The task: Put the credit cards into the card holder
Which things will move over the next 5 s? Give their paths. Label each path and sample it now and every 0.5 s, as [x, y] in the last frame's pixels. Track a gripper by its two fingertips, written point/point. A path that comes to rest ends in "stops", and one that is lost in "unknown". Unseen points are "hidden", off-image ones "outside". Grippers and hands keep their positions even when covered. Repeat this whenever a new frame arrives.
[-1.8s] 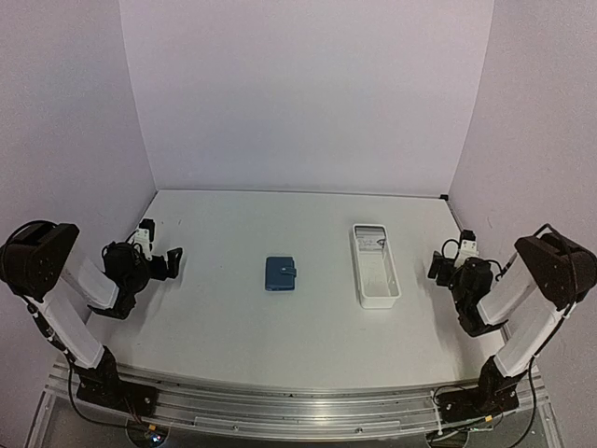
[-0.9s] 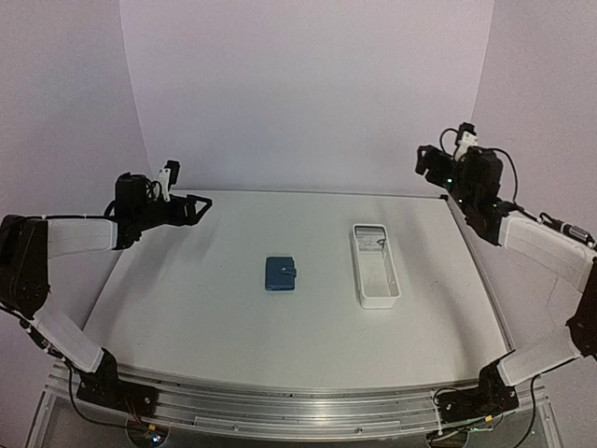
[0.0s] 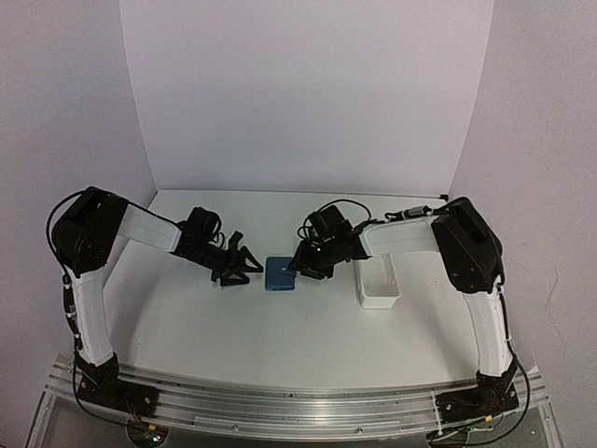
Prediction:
blue card holder: [280, 273] [276, 271] [272, 268] [270, 261] [270, 257] [269, 259] [268, 262] [262, 253] [263, 229] [265, 226] [274, 253]
robot's left gripper: [248, 281]/[262, 271] [263, 276]/[271, 266] [268, 275]/[269, 274] [260, 254]/[261, 254] [261, 259]/[262, 258] [262, 259]/[263, 259] [263, 259]/[264, 259] [257, 258]/[258, 257] [250, 227]/[251, 227] [252, 224]/[253, 225] [256, 226]/[257, 227]
robot's right gripper: [289, 267]/[300, 272] [285, 272]/[293, 276] [285, 270]/[293, 275] [279, 245]/[297, 250] [269, 251]/[282, 253] [269, 259]/[279, 260] [275, 261]/[275, 261] [302, 267]/[303, 267] [288, 211]/[310, 208] [279, 228]/[291, 226] [288, 234]/[288, 234]

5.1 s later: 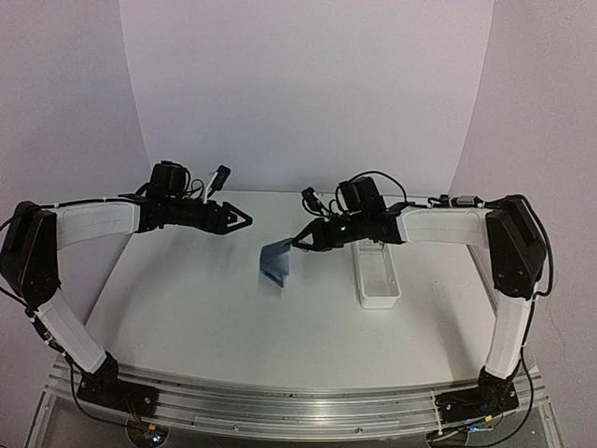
blue card holder: [276, 261] [254, 267] [255, 264] [248, 269] [246, 275] [243, 281] [240, 286] [255, 285] [264, 289] stops
robot's left gripper: [236, 219]/[250, 222] [231, 223]/[244, 236] [247, 236]/[254, 267] [254, 255]/[255, 256] [255, 271]/[255, 272] [253, 281]/[253, 281] [252, 278]/[251, 283] [237, 230]/[241, 243] [252, 272]/[254, 280] stops
robot's right gripper: [293, 243]/[293, 243] [276, 246]/[276, 246] [271, 240]/[272, 240] [267, 241]/[267, 241] [266, 280]/[283, 256] [263, 305]/[273, 272] [257, 292]/[257, 291] [267, 292]/[268, 292] [273, 297]/[274, 299] [274, 285]/[286, 296] [277, 242]/[279, 243]

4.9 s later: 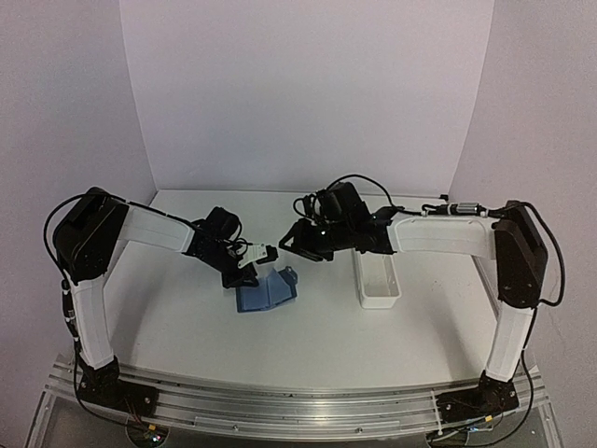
robot's left gripper: [254, 276]/[256, 285] [246, 258]/[249, 268] [247, 287]/[245, 310] [250, 287]/[248, 305] [250, 289]/[245, 310] [252, 279]/[248, 302] [247, 253]/[252, 286] [251, 233]/[266, 257] [250, 239]/[265, 261] [247, 238]/[263, 259] [252, 239]/[265, 261]
robot's right gripper: [280, 246]/[290, 250] [271, 276]/[271, 276] [271, 279]/[271, 279] [280, 280]/[280, 280] [278, 275]/[278, 275] [266, 241]/[271, 242] [331, 186]/[358, 176] [372, 228]/[379, 197] [369, 249]/[368, 221] [369, 244]/[368, 218] [367, 237]/[368, 221]

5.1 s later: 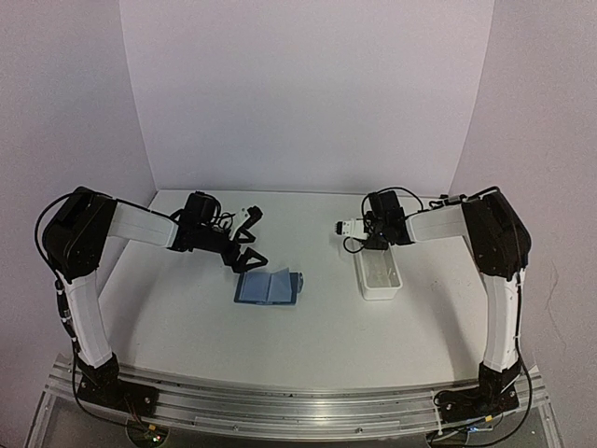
pale printed credit card: hidden hidden hidden hidden [347, 204] [311, 226] [286, 248] [280, 266] [275, 277] [275, 283] [277, 285]
robot's left gripper: [253, 239]/[265, 262] [255, 240]/[266, 263] [255, 242]/[266, 264] [255, 243]/[266, 265] [253, 247]/[261, 272] [229, 267]/[228, 298] [234, 274]/[226, 308] [248, 283]/[239, 311] [247, 287]/[239, 310] [243, 263]/[235, 293] [250, 254]/[254, 269]
robot's right gripper: [367, 235]/[368, 224] [366, 229]/[366, 226] [365, 225]/[365, 225] [364, 219]/[364, 219] [352, 177]/[352, 177] [304, 214]/[304, 214] [287, 242]/[287, 242] [287, 264]/[287, 264] [279, 277]/[279, 277] [280, 279]/[280, 279] [283, 282]/[283, 282]

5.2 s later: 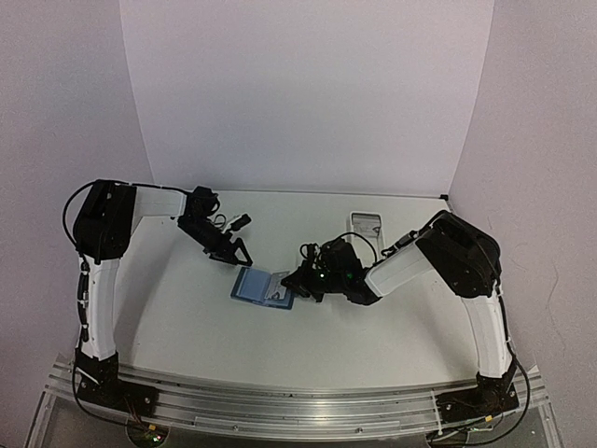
robot's left gripper: [237, 263]/[250, 264] [241, 285]/[251, 272] [251, 283]/[252, 282] [248, 287]/[248, 286] stops
robot's right gripper: [283, 282]/[283, 282] [284, 281]/[284, 281] [287, 278]/[287, 278] [289, 273]/[289, 273] [284, 279]/[284, 279] [283, 277]/[283, 277] [279, 275]/[279, 275] [274, 282]/[274, 282] [277, 286]/[277, 286] [274, 286]/[274, 286] [275, 292]/[275, 292]

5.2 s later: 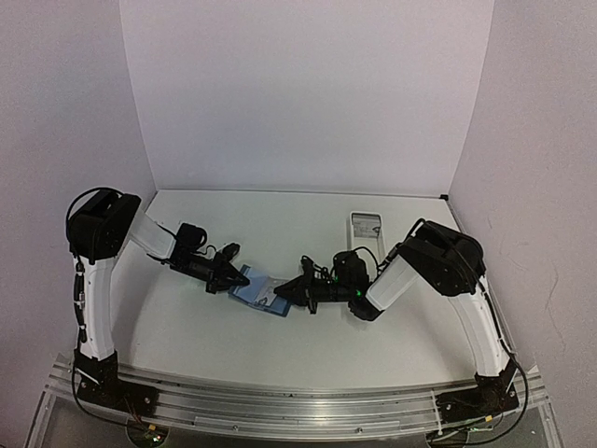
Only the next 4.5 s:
blue card holder: [261, 290] [261, 288] [259, 287] [261, 286] [262, 286] [271, 286] [284, 285] [292, 284] stops
pale printed credit card: [268, 292] [266, 290] [263, 286] [263, 285] [263, 284] [272, 284] [284, 284] [292, 284] [292, 284] [287, 284]
robot's left gripper: [246, 287]/[246, 286] [245, 287]/[246, 286] [242, 286]/[245, 283] [241, 286]/[244, 283] [243, 286]/[244, 284] [242, 286]/[246, 281] [238, 288]/[246, 279] [243, 287]/[251, 279] [253, 287]/[259, 281] [263, 289]/[266, 287]
robot's right gripper: [275, 293]/[275, 293] [270, 289]/[271, 290] [264, 282]/[269, 289] [258, 274]/[270, 284] [251, 271]/[265, 282] [252, 269]/[274, 282] [264, 269]/[297, 278] [269, 275]/[302, 277] [275, 277]/[306, 281] [265, 279]/[295, 285]

